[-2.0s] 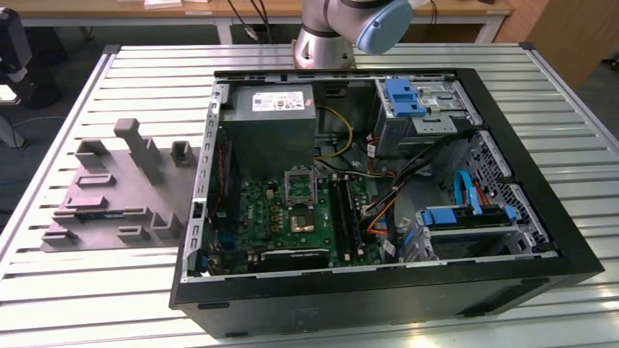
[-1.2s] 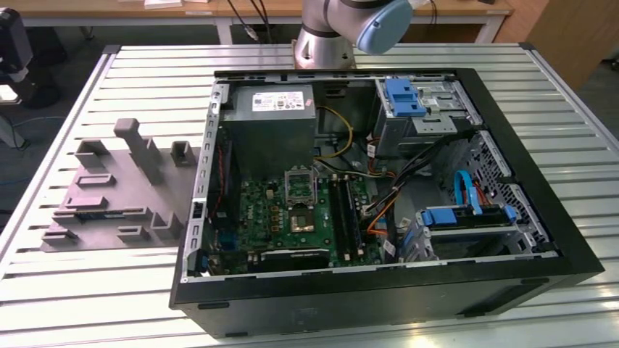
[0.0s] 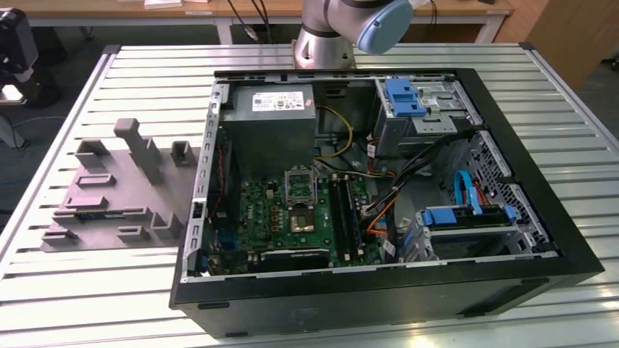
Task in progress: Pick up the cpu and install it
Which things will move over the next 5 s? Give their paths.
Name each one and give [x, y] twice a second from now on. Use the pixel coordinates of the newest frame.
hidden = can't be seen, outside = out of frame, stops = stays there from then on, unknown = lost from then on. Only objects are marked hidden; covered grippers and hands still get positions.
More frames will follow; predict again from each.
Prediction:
silver CPU chip: [11, 94] [12, 94] [13, 94] [14, 94] [15, 94] [17, 94] [18, 94] stops

